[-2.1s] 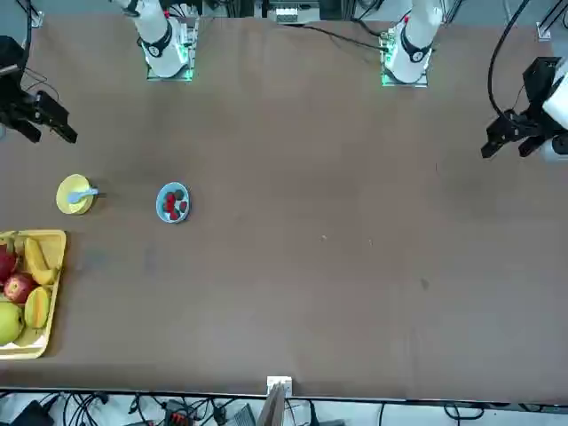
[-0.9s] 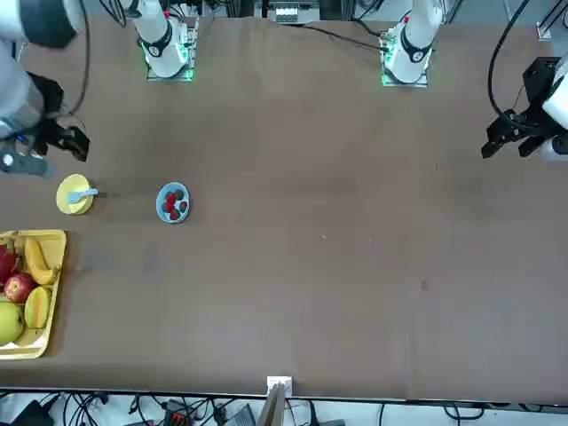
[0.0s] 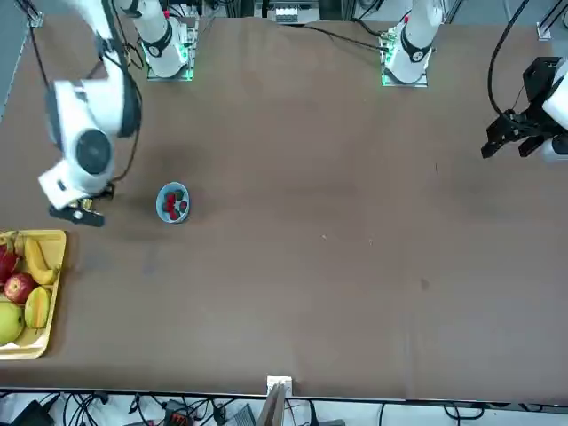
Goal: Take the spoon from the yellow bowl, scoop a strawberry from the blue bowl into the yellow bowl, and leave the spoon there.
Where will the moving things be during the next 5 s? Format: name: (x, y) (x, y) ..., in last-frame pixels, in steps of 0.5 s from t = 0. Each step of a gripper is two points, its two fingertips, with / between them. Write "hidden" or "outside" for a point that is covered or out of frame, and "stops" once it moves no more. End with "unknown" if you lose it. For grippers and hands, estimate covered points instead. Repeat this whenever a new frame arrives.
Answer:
left gripper: (73, 188)/(92, 195) (75, 189)/(79, 199) (78, 191)/(80, 199) (83, 188)/(85, 194) (85, 188)/(87, 194) (85, 188)/(87, 194) (83, 187)/(86, 194) (82, 187)/(86, 195) stops

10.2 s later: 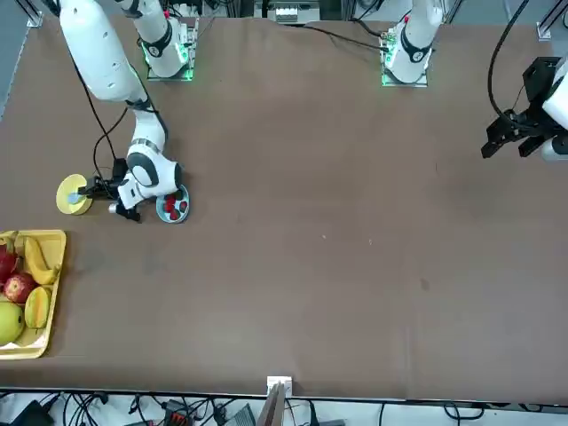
light blue spoon: (81, 196) (80, 197) (76, 198) (80, 197) hidden hidden hidden hidden (176, 192) stops
left gripper: (78, 192)/(83, 197) (77, 193)/(82, 198) (75, 196)/(78, 200) (73, 197)/(77, 200) (95, 190)/(98, 193) (140, 184)/(143, 187) (180, 193)/(179, 197) (184, 195)/(182, 199) (176, 185)/(174, 188) stops

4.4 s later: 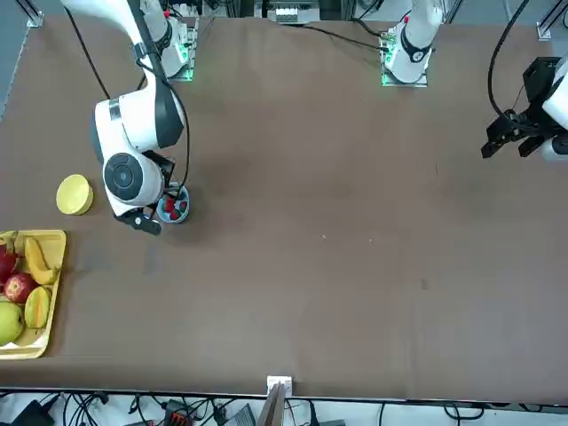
left gripper: (173, 185)/(171, 189) (172, 186)/(171, 190) (171, 188)/(170, 191) (169, 189)/(169, 193) (170, 191)/(169, 194) (172, 192)/(171, 195) (174, 193)/(173, 196) (175, 194)/(175, 198) (177, 195)/(177, 200) stops

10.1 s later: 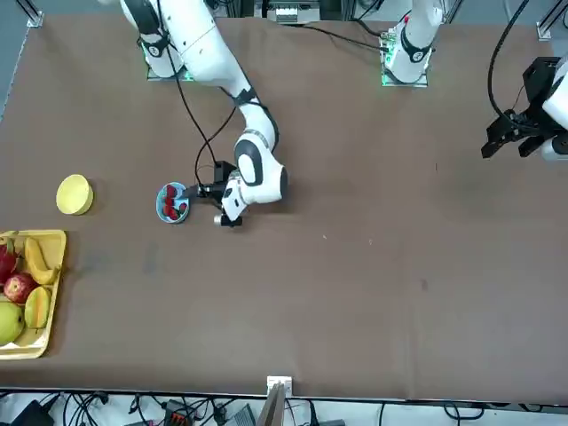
light blue spoon: (182, 199) (182, 198) (181, 198) (179, 197) (179, 196) (179, 195) (178, 195) (175, 195) (169, 196) (157, 194) (140, 194)
red strawberry: (170, 192) (172, 193) (171, 193) (169, 193) (169, 193) (168, 193) (166, 193) (162, 194) (157, 195) (145, 193) (129, 192)
left gripper: (183, 193)/(186, 198) (183, 194)/(186, 199) (182, 194)/(185, 199) (181, 193)/(184, 198) (181, 193)/(183, 197) (181, 192)/(183, 197) (180, 192)/(182, 196) (178, 193)/(179, 197) (173, 193)/(175, 198) (162, 193)/(163, 198) (146, 193)/(146, 198)

